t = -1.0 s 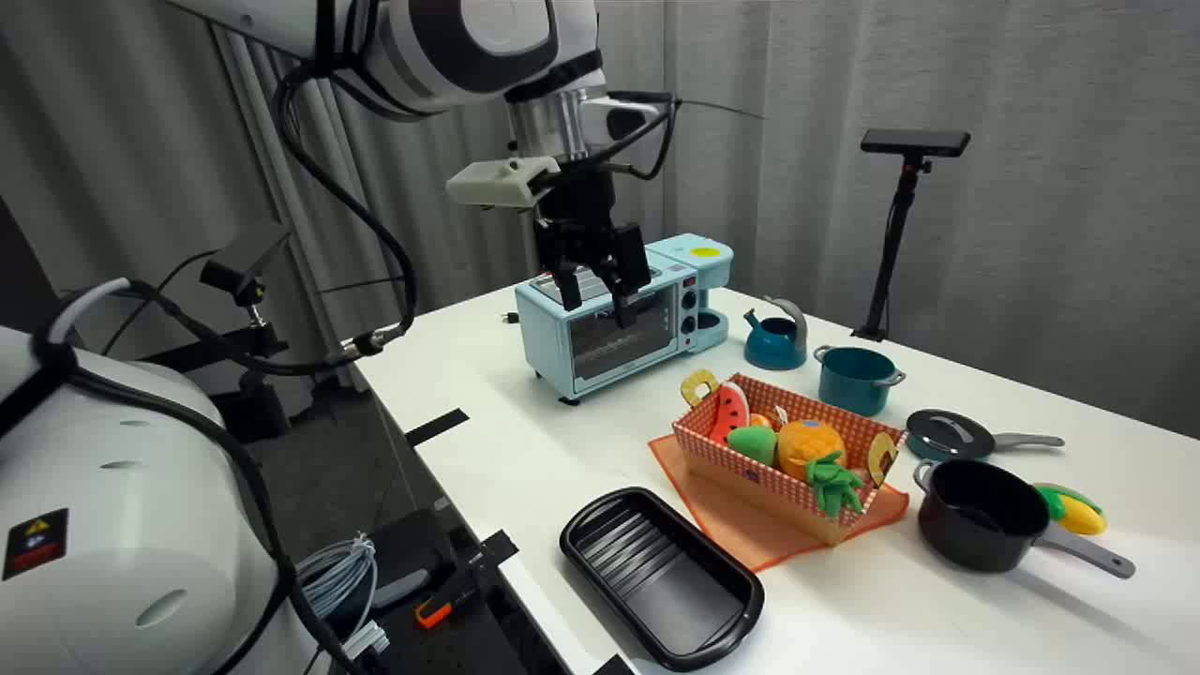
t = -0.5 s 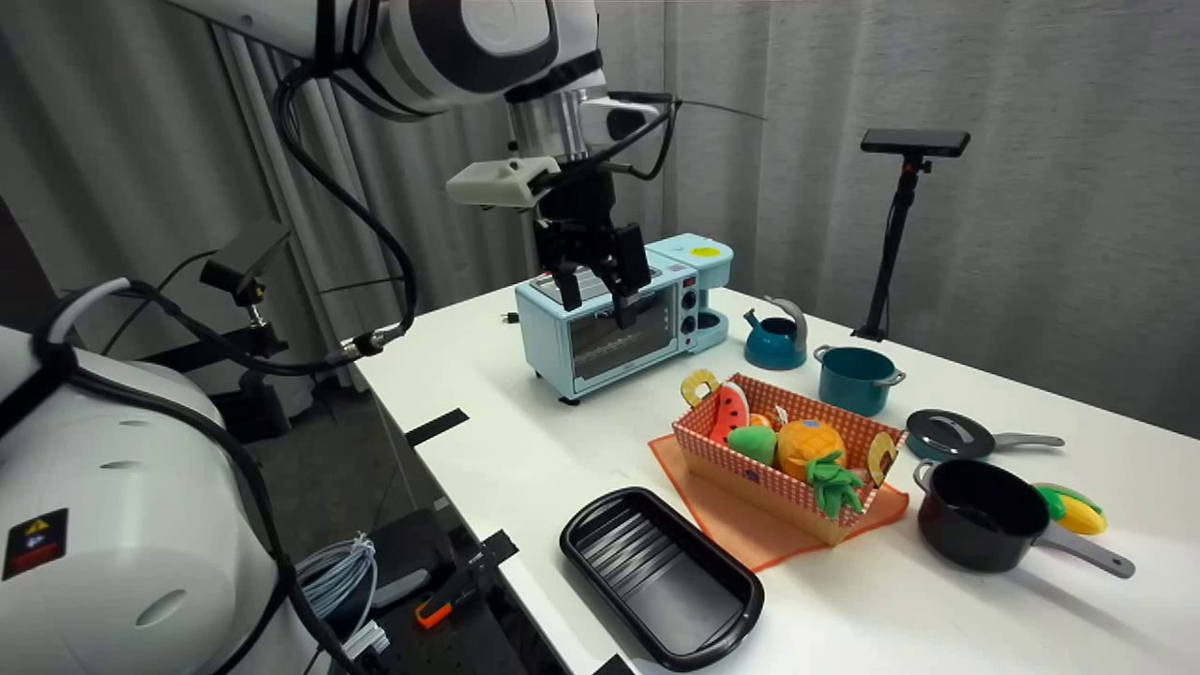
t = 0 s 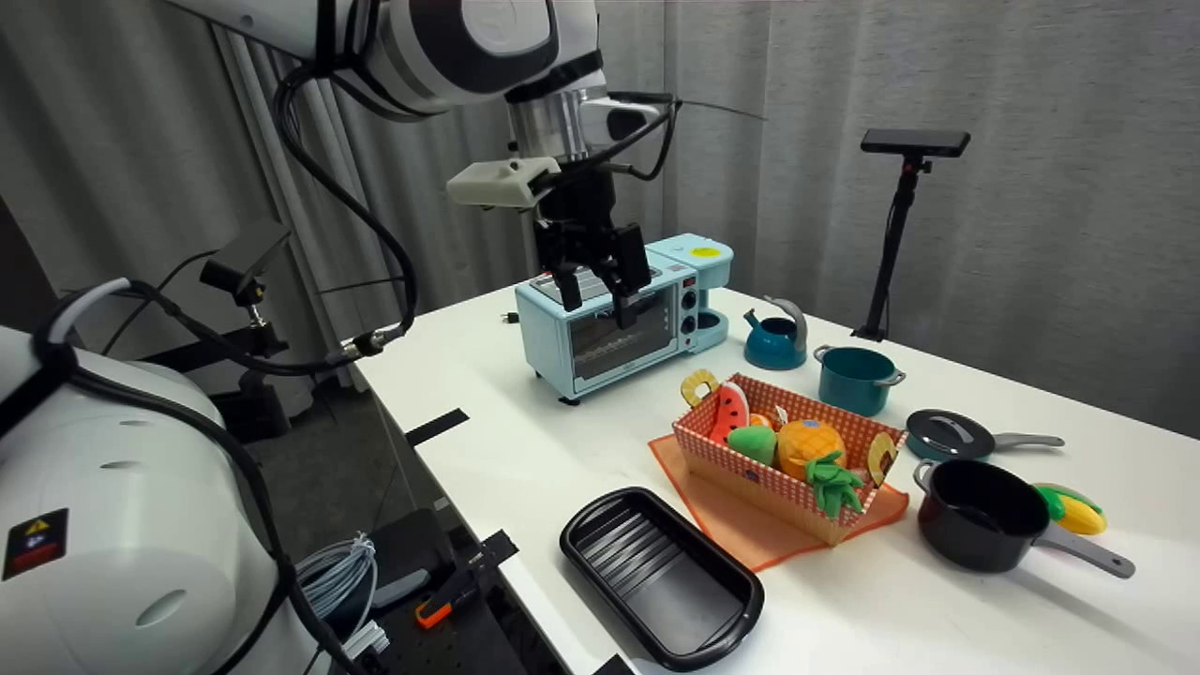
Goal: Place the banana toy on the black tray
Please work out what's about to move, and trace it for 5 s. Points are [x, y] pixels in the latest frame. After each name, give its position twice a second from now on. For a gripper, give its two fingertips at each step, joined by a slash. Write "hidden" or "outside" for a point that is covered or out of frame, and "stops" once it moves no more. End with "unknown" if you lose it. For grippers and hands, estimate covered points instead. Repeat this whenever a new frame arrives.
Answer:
yellow plush banana toy: hidden hidden hidden hidden hidden hidden hidden [825, 458] [819, 450] [802, 413] [775, 370]
plush pineapple toy: [818, 461] [818, 461] [818, 461] [818, 461] [818, 461] [825, 466] [823, 464] [813, 458] [808, 459] [791, 445] [797, 451]
gripper: [624, 326]/[575, 309] [663, 328]/[611, 307] [760, 339]/[702, 313] [823, 374]/[767, 345] [851, 424]/[799, 393] [850, 472]/[803, 438] [846, 477]/[807, 447] [833, 463]/[820, 452] [829, 451]/[826, 450] [814, 406]/[812, 404] [791, 356]/[789, 355]

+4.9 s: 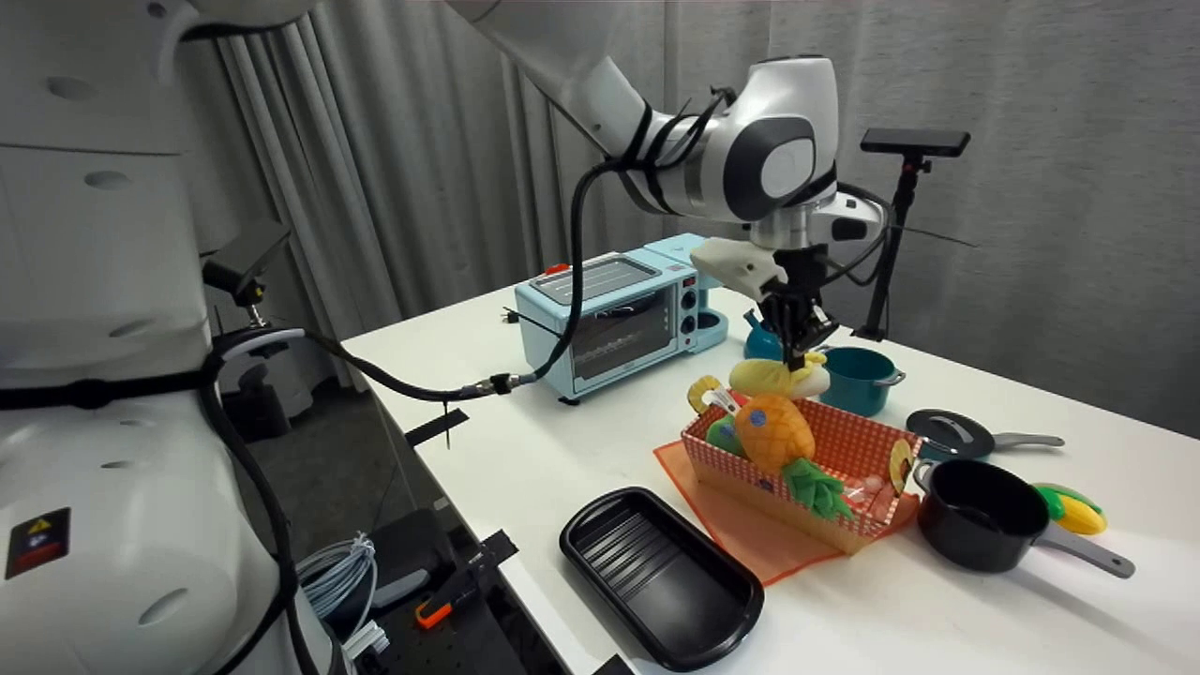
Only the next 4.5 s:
yellow plush banana toy: [780, 379] [759, 347] [701, 352] [669, 420] [641, 482] [632, 519] [633, 558] [641, 567] stops
plush pineapple toy: [786, 446] [825, 461] stops
gripper: [795, 370]/[793, 369] [773, 333]/[771, 331] [712, 340]/[711, 338] [670, 401]/[668, 400] [650, 473]/[649, 471] [643, 508]/[642, 506] [645, 519]/[641, 501] [651, 524]/[639, 479] [668, 490]/[652, 442] [700, 431]/[678, 387]

